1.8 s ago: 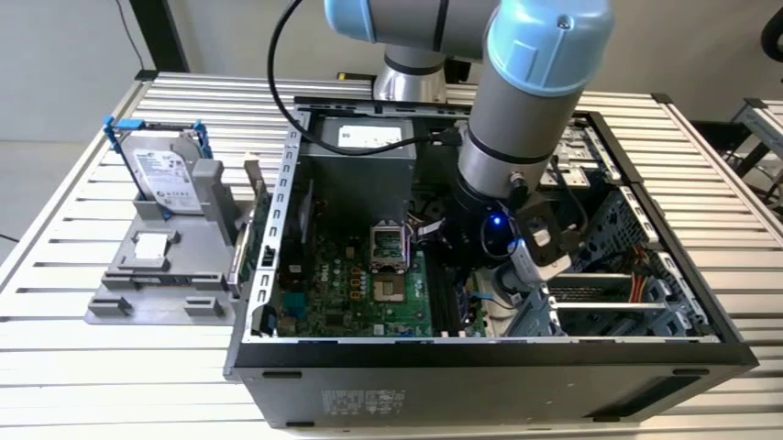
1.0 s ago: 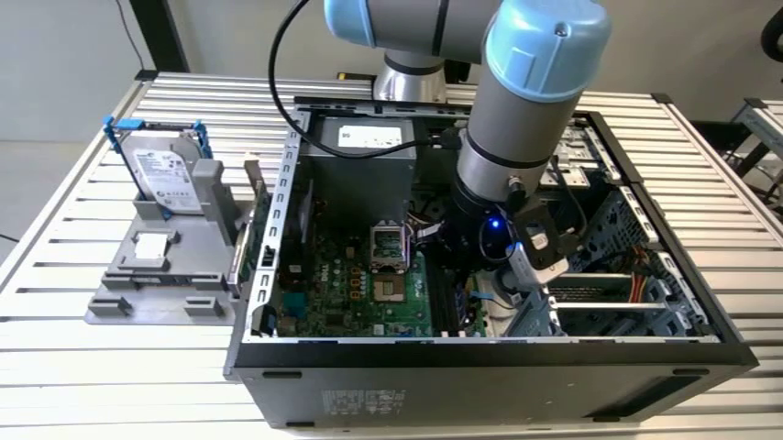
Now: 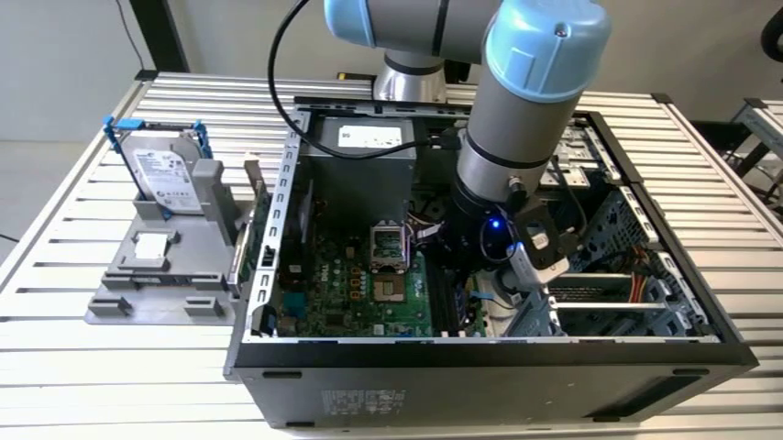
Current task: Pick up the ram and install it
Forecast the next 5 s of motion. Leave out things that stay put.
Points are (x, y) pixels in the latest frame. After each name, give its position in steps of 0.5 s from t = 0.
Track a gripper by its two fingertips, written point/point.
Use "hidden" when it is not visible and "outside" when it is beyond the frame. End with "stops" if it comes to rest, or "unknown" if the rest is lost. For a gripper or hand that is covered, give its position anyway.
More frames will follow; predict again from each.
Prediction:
gripper: (457, 282)/(457, 282) (457, 282)/(457, 282) (456, 283)/(456, 283) (456, 284)/(456, 284) (456, 284)/(456, 284) (491, 279)/(424, 278) (493, 275)/(425, 274) (498, 264)/(428, 263) (500, 260)/(429, 259) (463, 265)/(463, 265) (463, 265)/(463, 265)

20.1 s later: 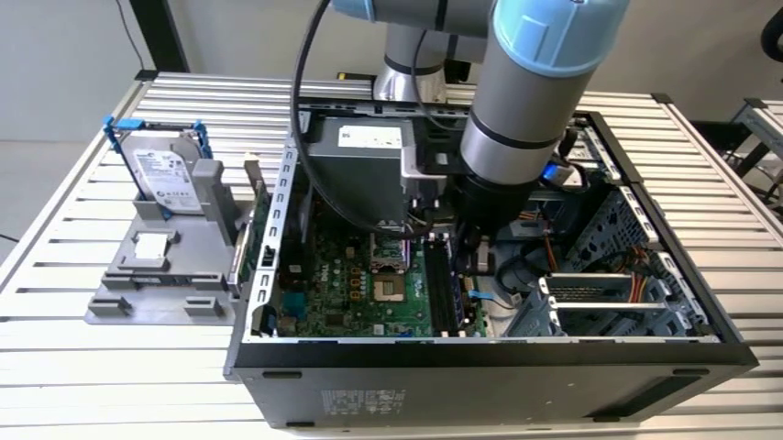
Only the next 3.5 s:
gripper: (458, 267)/(458, 267) (457, 269)/(457, 269) (457, 271)/(457, 271) (456, 275)/(456, 275) (455, 276)/(455, 276) (458, 267)/(458, 267) (462, 256)/(462, 256) (466, 245)/(466, 245)

